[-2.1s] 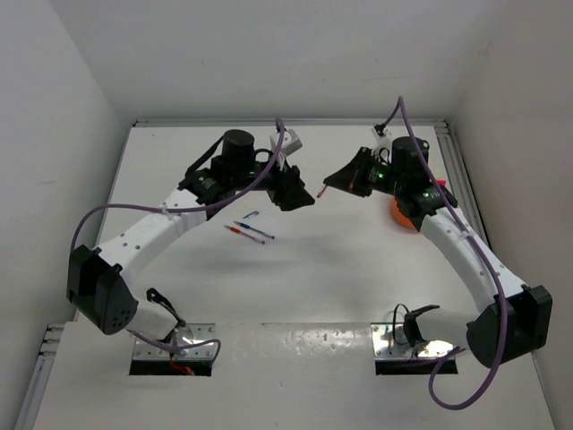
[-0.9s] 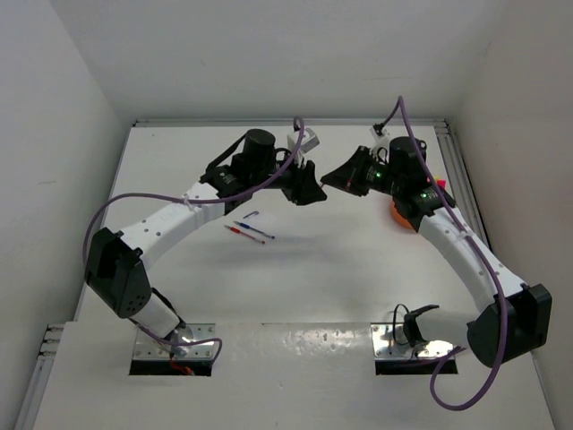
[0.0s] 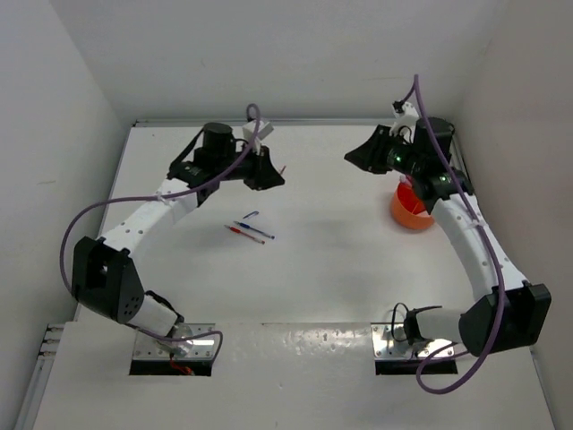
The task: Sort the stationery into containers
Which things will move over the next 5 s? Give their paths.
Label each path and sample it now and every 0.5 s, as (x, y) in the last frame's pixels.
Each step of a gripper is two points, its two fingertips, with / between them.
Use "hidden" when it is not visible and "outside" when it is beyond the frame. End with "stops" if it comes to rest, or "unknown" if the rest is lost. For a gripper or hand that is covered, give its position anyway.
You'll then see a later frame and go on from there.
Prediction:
red pen cap: (281, 173) (221, 153) (196, 149) (194, 152) (196, 153) (196, 153) (196, 154) (197, 154) (198, 155) (206, 160) (218, 167)
red ballpoint pen: (244, 235) (244, 235) (244, 235) (244, 235) (244, 235) (244, 235) (244, 235) (252, 238) (275, 250) (298, 251) (319, 244)
robot's left gripper: (282, 178)/(284, 180) (224, 159)/(226, 159) (198, 154)/(200, 154) (197, 157)/(200, 156) (198, 158)/(201, 158) (199, 159)/(201, 159) (199, 159)/(201, 159) (200, 160)/(202, 160) (200, 161)/(203, 161) (211, 164)/(213, 165) (221, 172)/(223, 173)
robot's right gripper: (345, 156)/(348, 157) (268, 238)/(268, 236) (253, 243)/(254, 240) (252, 244)/(253, 242) (251, 243)/(252, 240) (254, 245)/(255, 243) (249, 241)/(252, 234) (253, 242)/(255, 237) (273, 253)/(273, 252) (323, 247)/(323, 246) (330, 247)/(330, 242)

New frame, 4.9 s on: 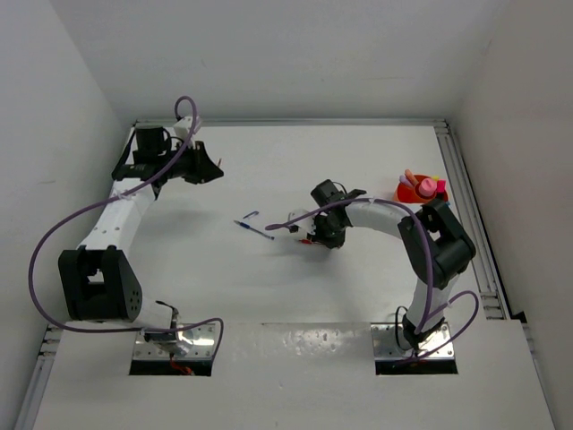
red pen cap: (218, 167) (223, 167) (233, 185) (256, 233) (261, 243) (265, 254) (266, 260) hidden hidden hidden hidden
red ballpoint pen: (319, 244) (318, 244) (319, 244) (312, 226) (306, 237) (299, 247) hidden hidden hidden hidden hidden
robot's left gripper: (221, 172)/(223, 173) (225, 173)/(227, 174) (229, 183)/(231, 185) (255, 244)/(256, 246) (262, 263)/(262, 265) (265, 261)/(265, 262) (265, 264)/(266, 265) (265, 265)/(265, 266) (267, 269)/(267, 270) stops
robot's right gripper: (330, 246)/(330, 244) (327, 246)/(328, 241) (326, 245)/(326, 244) (320, 228)/(320, 227) (323, 243)/(323, 243) (315, 232)/(315, 232) (310, 239)/(310, 238) (308, 242)/(308, 241) stops

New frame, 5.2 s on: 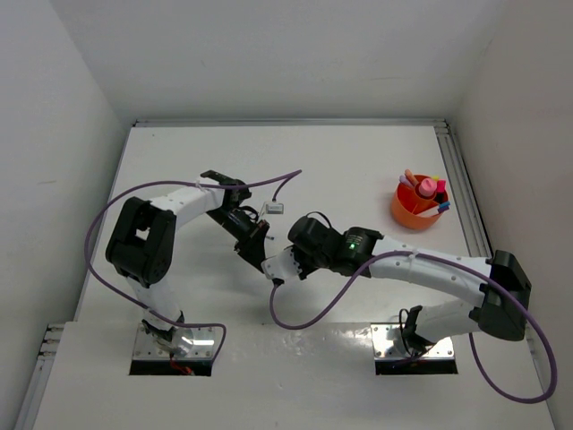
robot's left gripper: (266, 271)/(266, 272) (267, 273)/(267, 274) (268, 275)/(268, 276) (265, 275)/(265, 276) (264, 276)/(264, 277) (262, 277)/(262, 278) (261, 278)/(261, 279) (261, 278)/(261, 279) (269, 260)/(266, 268) (243, 222)/(243, 232) (249, 178)/(259, 196)
robot's right gripper: (305, 246)/(305, 246) (302, 249)/(301, 249) (297, 252)/(297, 252) (295, 256)/(295, 256) (293, 257)/(293, 256) (291, 260)/(291, 259) (290, 260)/(290, 260) (289, 261)/(289, 261) (274, 268)/(274, 267) (318, 242)/(318, 242) (314, 208)/(315, 208)

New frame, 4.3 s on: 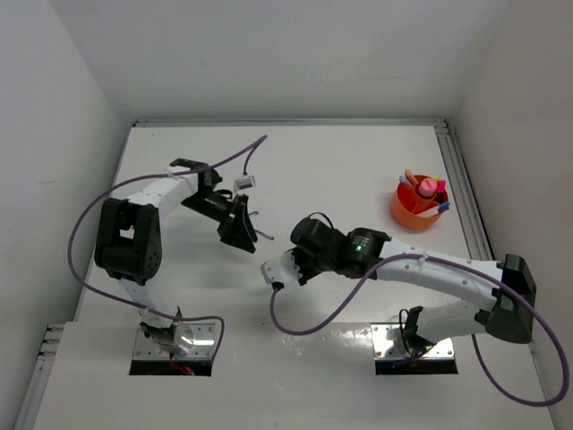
red pen cap: hidden hidden (278, 169) (281, 175) (286, 181) (289, 185) (338, 175) (426, 181) (434, 180) (426, 179) (417, 178)
red ballpoint pen: hidden hidden (288, 192) (288, 196) (288, 202) (290, 207) (334, 194) (418, 190) (427, 188) (417, 187) (410, 186)
robot's left gripper: (257, 240)/(255, 250) (236, 189)/(246, 209) (280, 176)/(287, 188) (292, 179)/(293, 180) (295, 197)/(295, 199) (297, 203)/(297, 205) (273, 181)/(283, 194) (257, 175)/(274, 182) (256, 176)/(274, 184) (251, 182)/(269, 187) (249, 181)/(268, 186)
robot's right gripper: (302, 253)/(302, 253) (328, 213)/(328, 213) (295, 202)/(296, 201) (285, 199)/(291, 192) (293, 166)/(300, 160) (281, 184)/(284, 180) (337, 165)/(338, 165) (439, 167)/(440, 168) (444, 169)/(445, 169) (430, 167)/(431, 167) (423, 164)/(424, 164)

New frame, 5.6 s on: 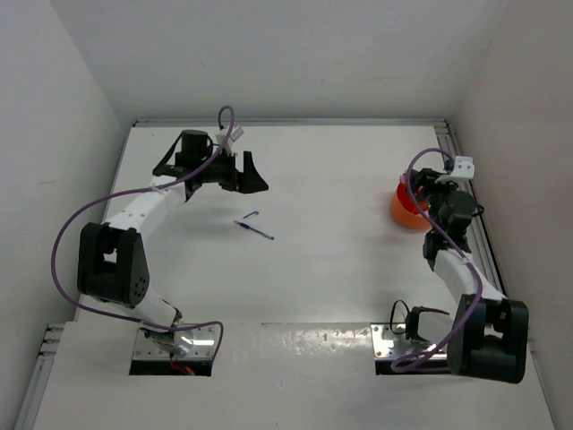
red pen cap: (409, 185) (396, 176) (396, 176) (396, 176) (396, 176) (396, 176) (396, 176) hidden hidden hidden hidden
blue pen cap: (251, 214) (251, 214) (251, 214) (251, 214) (250, 215) (249, 215) (251, 208) (261, 185) (273, 169) (286, 152) (288, 155)
robot's left gripper: (249, 182)/(267, 186) (244, 183)/(255, 195) (247, 215)/(250, 222) (251, 214)/(255, 221) (256, 211)/(261, 218) (251, 209)/(257, 219) (251, 212)/(252, 214) (262, 174)/(264, 175) (276, 137)/(277, 138) (285, 142)/(286, 142) (289, 146)/(290, 146)
robot's right gripper: (411, 168)/(429, 170) (422, 166)/(432, 166) (383, 194)/(395, 192) (378, 200)/(391, 198) (378, 202)/(391, 200) (373, 206)/(386, 203) (369, 206)/(382, 202) (352, 193)/(361, 189) (310, 155)/(316, 151) (287, 165)/(295, 160) (287, 162)/(293, 158)

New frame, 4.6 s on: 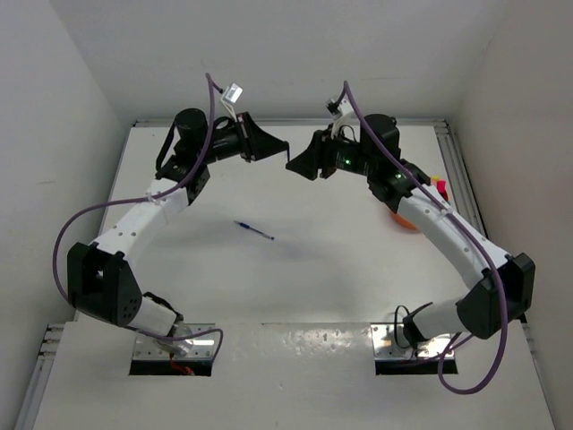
blue pen cap: (288, 152) (288, 156) (287, 159) (287, 159) hidden (286, 164) (284, 164) (255, 158) (208, 157) (207, 177) (207, 186)
robot's left gripper: (287, 144)/(288, 144) (289, 146)/(290, 146) (287, 150)/(293, 151) (293, 157)/(297, 161) (297, 157)/(298, 160) (298, 157)/(298, 158) (297, 159)/(297, 160) (258, 145)/(260, 145) (210, 150)/(212, 150) (211, 180)/(213, 179) (209, 177)/(211, 176)
robot's right gripper: (287, 164)/(296, 159) (287, 161)/(290, 160) (287, 168)/(287, 168) (287, 168)/(287, 168) (284, 172)/(284, 172) (283, 174)/(283, 174) (283, 177)/(283, 177) (288, 178)/(297, 169) (263, 234)/(267, 227) (264, 238)/(269, 230) (262, 233)/(263, 233)

